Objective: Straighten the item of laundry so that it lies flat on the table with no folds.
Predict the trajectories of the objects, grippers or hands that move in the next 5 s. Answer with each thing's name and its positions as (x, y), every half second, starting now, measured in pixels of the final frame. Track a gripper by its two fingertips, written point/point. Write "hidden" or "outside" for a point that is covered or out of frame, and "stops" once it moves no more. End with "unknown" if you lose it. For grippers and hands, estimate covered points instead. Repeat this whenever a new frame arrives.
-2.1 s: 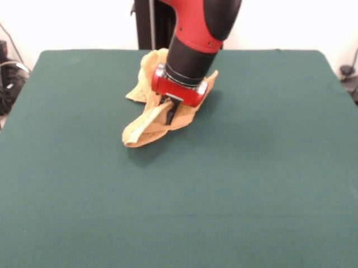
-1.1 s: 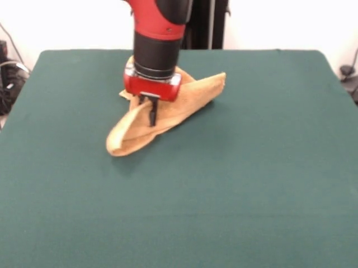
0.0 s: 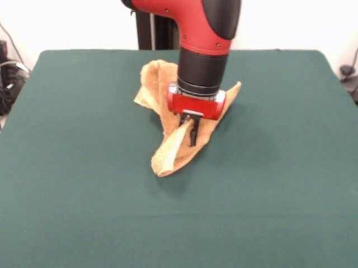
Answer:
orange towel: (185, 112) (197, 119) (204, 120) (210, 121) (210, 121) (214, 118) (220, 117) (228, 117) (240, 117) (235, 117) (224, 119)
gripper: (184, 149)/(181, 149) (202, 158)/(200, 158) (234, 166)/(213, 158) (236, 172)/(216, 164) (236, 171)/(216, 163) (245, 163)/(224, 155) (255, 162)/(235, 154) (263, 159)/(243, 150) (281, 133)/(260, 126) (268, 131)/(248, 124) (245, 157)/(226, 149)

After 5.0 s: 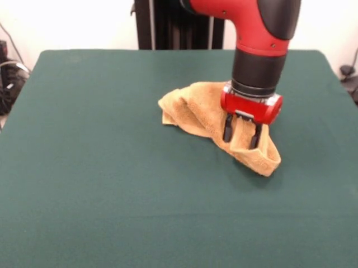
orange towel: (224, 119) (234, 119) (243, 119) (251, 119) (261, 123) (259, 123) (253, 123) stops
gripper: (245, 157)/(226, 149) (264, 156)/(244, 147) (272, 155)/(252, 146) (290, 142)/(270, 134) (319, 130)/(299, 122) (310, 134)/(310, 134) (299, 159)/(299, 159) (323, 163)/(303, 155) (329, 165)/(309, 156) (326, 155)/(306, 146) (334, 133)/(317, 123)

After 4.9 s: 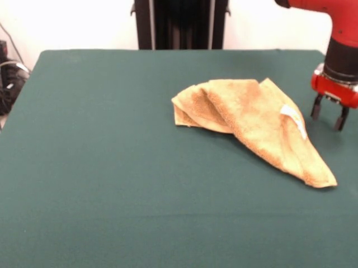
gripper: (331, 137)/(314, 127) (344, 122)/(327, 111) outside/(338, 80) (339, 87)/(319, 77) (308, 98)/(289, 87) (272, 99)/(256, 87) (301, 103)/(288, 92) (307, 104)/(291, 94) (284, 94)/(270, 85) (272, 68)/(261, 59) (272, 75)/(261, 65)

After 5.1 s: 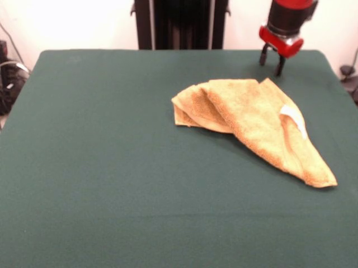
gripper: (271, 78)/(260, 69) (271, 76)/(260, 67) (270, 75)/(259, 66) (266, 77)/(256, 67) (267, 77)/(256, 67) (273, 76)/(262, 67) (279, 73)/(268, 64) (280, 73)/(268, 64) (284, 74)/(272, 65) (285, 75)/(273, 66) (286, 75)/(274, 67)

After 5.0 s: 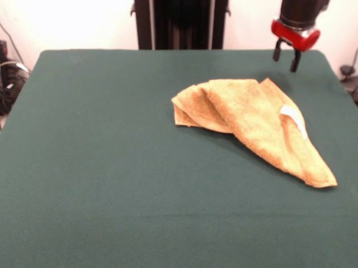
orange towel: (256, 125) (256, 125) (256, 125) (256, 125) (256, 125) (256, 125) (256, 125) (257, 125) (257, 122) (265, 116) (281, 105)
gripper: (286, 75)/(274, 67) (287, 73)/(275, 65) (280, 75)/(268, 66) (265, 87)/(254, 78) (263, 109)/(256, 99) (263, 109)/(256, 99) (263, 108)/(257, 99) (263, 107)/(257, 99) (262, 104)/(259, 100) (281, 95)/(281, 95) (309, 87)/(309, 87)

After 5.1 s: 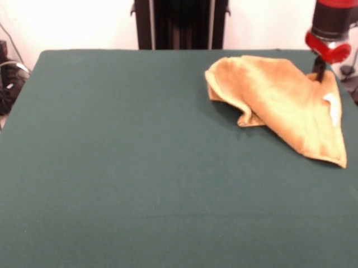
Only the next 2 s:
orange towel: (284, 103) (287, 99) (288, 96) (293, 89) (305, 80)
gripper: (313, 86)/(313, 86) (318, 80)/(318, 80) (318, 78)/(318, 78) (330, 57)/(330, 57) (354, 31)/(354, 31)

